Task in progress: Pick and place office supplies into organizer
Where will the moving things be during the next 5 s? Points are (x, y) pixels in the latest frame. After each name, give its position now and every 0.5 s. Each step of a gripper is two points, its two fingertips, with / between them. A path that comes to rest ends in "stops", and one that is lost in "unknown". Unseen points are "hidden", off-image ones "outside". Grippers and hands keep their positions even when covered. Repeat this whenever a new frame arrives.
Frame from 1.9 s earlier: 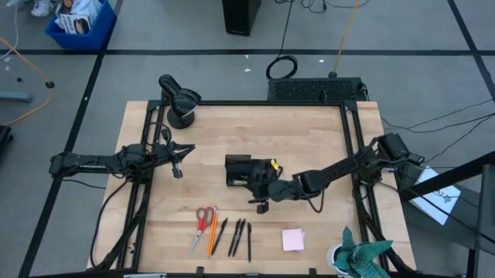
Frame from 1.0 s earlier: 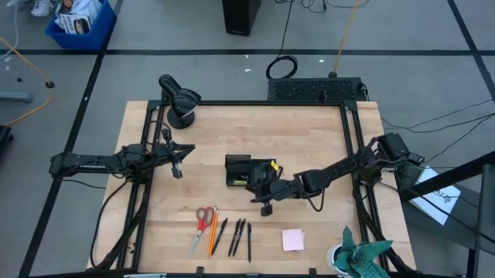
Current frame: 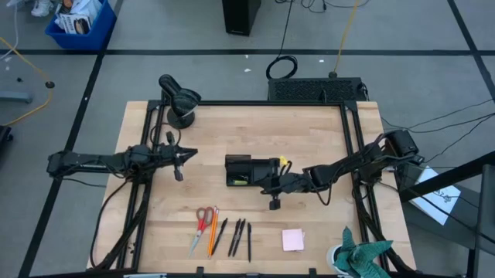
robot's left gripper: (198, 150)/(199, 152) (203, 159)/(203, 161) (205, 182)/(204, 186) (211, 202)/(209, 211) (213, 205)/(211, 214) (212, 205)/(211, 214) (207, 206)/(205, 215) (208, 212)/(206, 221) (209, 218)/(208, 227) (218, 220)/(222, 227) (220, 211)/(226, 217)
robot's right gripper: (254, 182)/(254, 182) (258, 173)/(258, 173) (257, 169)/(257, 169) (257, 169)/(257, 169) (257, 172)/(257, 172) (257, 172)/(257, 172) (257, 172)/(257, 172) (257, 172)/(257, 172) (256, 171)/(256, 171) (257, 172)/(257, 172) (261, 183)/(261, 183)

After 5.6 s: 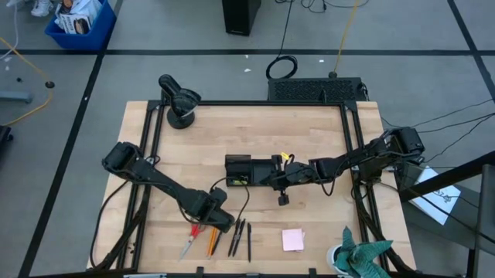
orange pencil: (213, 231) (213, 231) (213, 231) (207, 230) (206, 230) (206, 230) (207, 229) (210, 226) (217, 220) (224, 213) (232, 185)
robot's left gripper: (215, 210)/(221, 215) (213, 208)/(219, 214) (213, 208)/(220, 213) (212, 209)/(219, 214) (210, 214)/(216, 219) (211, 216)/(217, 221) (215, 217)/(218, 220) (222, 216)/(222, 217) (237, 208)/(238, 208) (242, 191)/(242, 191) (241, 181)/(242, 183)

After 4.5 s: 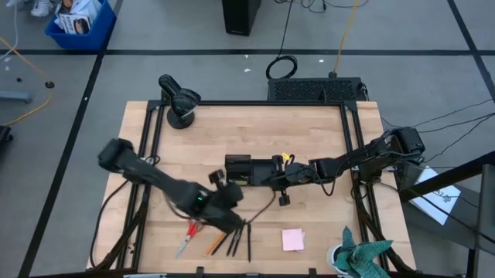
orange pencil: (224, 213) (232, 185) (235, 165) (237, 150) (243, 154) (244, 157) (244, 159) stops
robot's left gripper: (242, 191)/(242, 191) (241, 181)/(242, 183) (241, 164)/(241, 165) (241, 145)/(241, 146) (249, 149)/(249, 150) (251, 152)/(251, 153) (251, 155)/(251, 156) (249, 157)/(249, 158) stops

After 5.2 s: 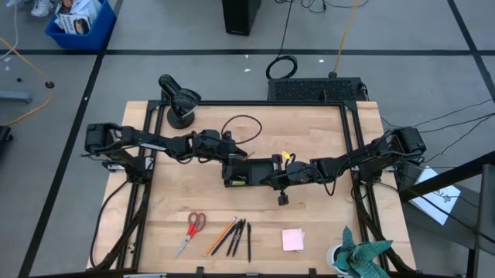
robot's left gripper: (248, 154)/(248, 162) (221, 166)/(223, 174) (230, 214)/(232, 219) (237, 226)/(237, 226) (239, 221)/(239, 221) (234, 219)/(234, 219) (234, 218)/(234, 218) (223, 216)/(223, 217) (219, 219)/(221, 220) stops

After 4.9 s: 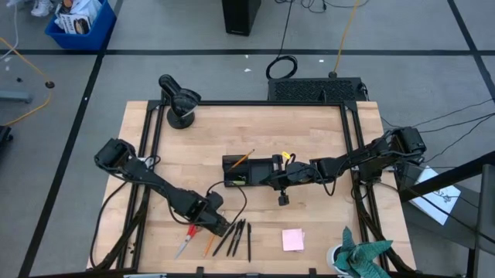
robot's left gripper: (214, 217)/(221, 222) (217, 220)/(224, 226) (216, 219)/(221, 224) (217, 218)/(219, 222) (217, 219)/(219, 223) (222, 218)/(223, 222) (223, 217)/(225, 221) (215, 220)/(217, 224) (209, 225)/(211, 229) (211, 226)/(212, 228) (218, 221)/(218, 222)

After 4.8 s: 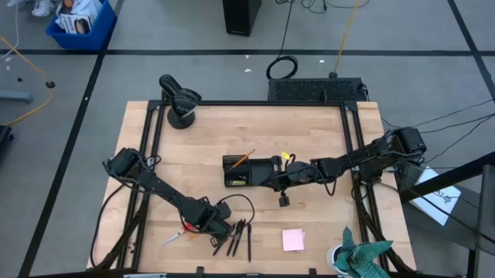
orange pencil: (211, 227) hidden (235, 198) (242, 174) (244, 162) (241, 159) (238, 156) (239, 157) (241, 161) (242, 165) (242, 167)
robot's left gripper: (214, 225)/(214, 226) (230, 209)/(230, 210) (245, 194)/(245, 196) (253, 165)/(254, 167) (251, 151)/(251, 153) (247, 145)/(247, 146) (242, 149)/(243, 150) (241, 152)/(242, 153) (244, 155)/(245, 156) (246, 159)/(246, 163) (245, 154)/(247, 165)

